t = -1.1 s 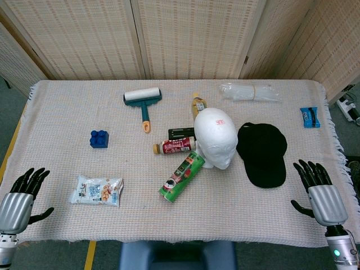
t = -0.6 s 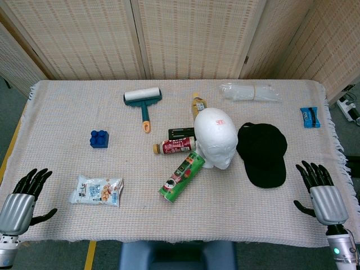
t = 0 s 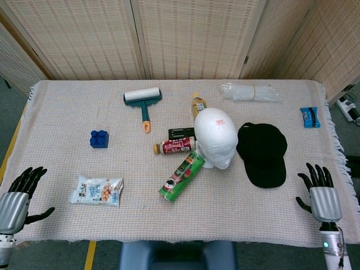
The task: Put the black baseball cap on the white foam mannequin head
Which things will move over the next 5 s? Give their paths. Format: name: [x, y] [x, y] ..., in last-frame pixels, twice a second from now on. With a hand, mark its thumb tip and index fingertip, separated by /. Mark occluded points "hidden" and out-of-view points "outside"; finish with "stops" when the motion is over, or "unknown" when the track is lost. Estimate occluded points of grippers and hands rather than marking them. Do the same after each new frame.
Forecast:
black baseball cap: [263, 154] [263, 154] [263, 154] [263, 154] [263, 154] [263, 154] [263, 154] [262, 152] [262, 148] [263, 143] [264, 140]
left hand: [54, 208]/[47, 170] [52, 206]/[43, 168] [51, 206]/[41, 168] [47, 203]/[34, 164] [41, 201]/[26, 162] [40, 200]/[24, 161] [39, 199]/[22, 160] [37, 198]/[20, 160] [35, 197]/[16, 159] [33, 196]/[12, 157] [32, 195]/[11, 157]
right hand: [297, 198]/[299, 174] [291, 193]/[291, 169] [288, 196]/[287, 170] [284, 194]/[285, 176] [278, 192]/[281, 178] [275, 190]/[279, 176] [273, 188]/[277, 175] [272, 185]/[276, 173] [272, 179]/[277, 168] [272, 173]/[279, 162] [275, 169]/[281, 158]

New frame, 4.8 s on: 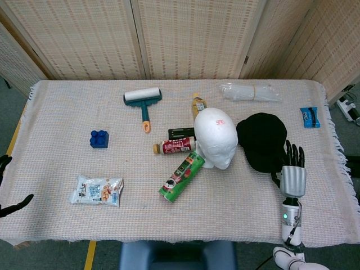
black baseball cap: [263, 141] [264, 139] [272, 133] [273, 110] [243, 88] [225, 100] [220, 125] [218, 136] [220, 142] stops
left hand: [33, 195]/[12, 157] [31, 195]/[9, 157] [31, 195]/[9, 157] [32, 196]/[11, 158] [34, 196]/[14, 159] [33, 196]/[12, 158] [35, 198]/[16, 160] [36, 198]/[16, 161] [35, 198]/[15, 160] [37, 200]/[21, 162] [41, 205]/[31, 167]
right hand: [273, 171]/[280, 159] [276, 167]/[283, 155] [289, 151]/[297, 142] [291, 127]/[302, 118] [262, 105]/[272, 95] [242, 121]/[247, 111] [238, 148]/[241, 138] [238, 166]/[238, 156] [243, 176]/[243, 156] [262, 188]/[265, 158] [289, 204]/[294, 167]

